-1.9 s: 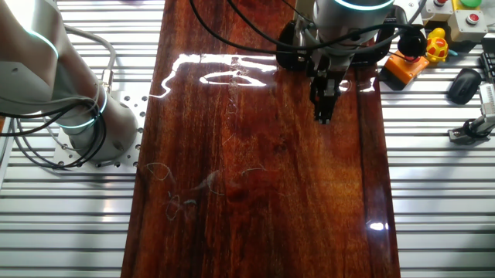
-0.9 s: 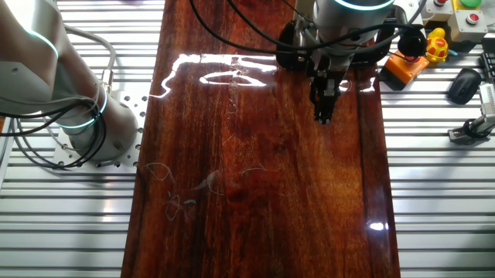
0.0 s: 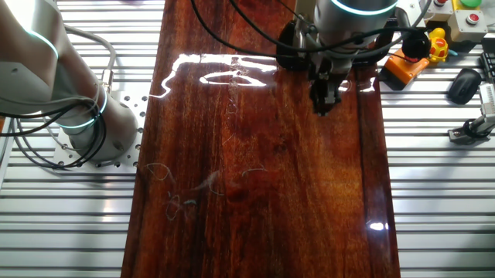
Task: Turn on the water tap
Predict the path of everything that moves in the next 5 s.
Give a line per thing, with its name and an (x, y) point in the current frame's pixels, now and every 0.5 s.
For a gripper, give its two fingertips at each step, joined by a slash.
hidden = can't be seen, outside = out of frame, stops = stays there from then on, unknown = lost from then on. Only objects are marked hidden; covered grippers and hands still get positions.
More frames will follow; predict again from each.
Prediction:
black robot gripper: (317, 113)/(326, 114) (314, 105)/(325, 107) (313, 104)/(325, 107) (311, 96)/(323, 99) (309, 88)/(320, 92) (301, 77)/(312, 80) (294, 66)/(303, 68) (295, 60)/(303, 62) (295, 53)/(303, 56) (295, 44)/(303, 46) (295, 40)/(303, 42)

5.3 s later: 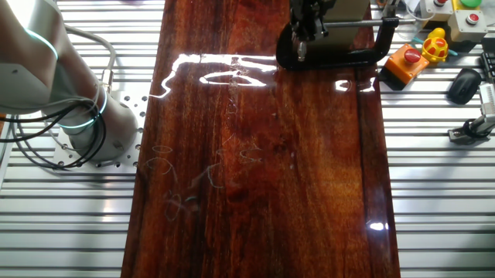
small metal tap handle: (295, 36) (297, 33) (297, 32) (298, 31) (299, 27) (300, 24) stops
black robot gripper: (295, 39)/(303, 41) (298, 36)/(306, 38) (299, 34)/(307, 37) (300, 33)/(308, 36) (304, 31)/(311, 33) (309, 30)/(317, 32) (315, 30)/(323, 32) (318, 31)/(325, 32) stops

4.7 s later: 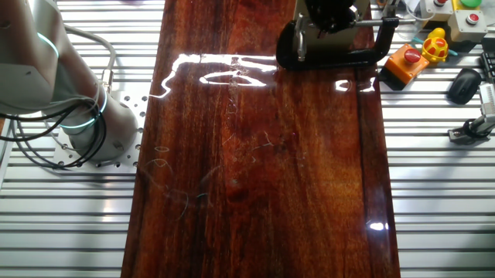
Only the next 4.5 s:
black robot gripper: (319, 35)/(327, 32) (319, 35)/(327, 32) (321, 33)/(328, 31) (321, 32)/(329, 30) (321, 35)/(329, 32) (319, 44)/(327, 42) (317, 51)/(325, 49) (316, 53)/(324, 52) (316, 76)/(324, 77) (316, 83)/(324, 83)

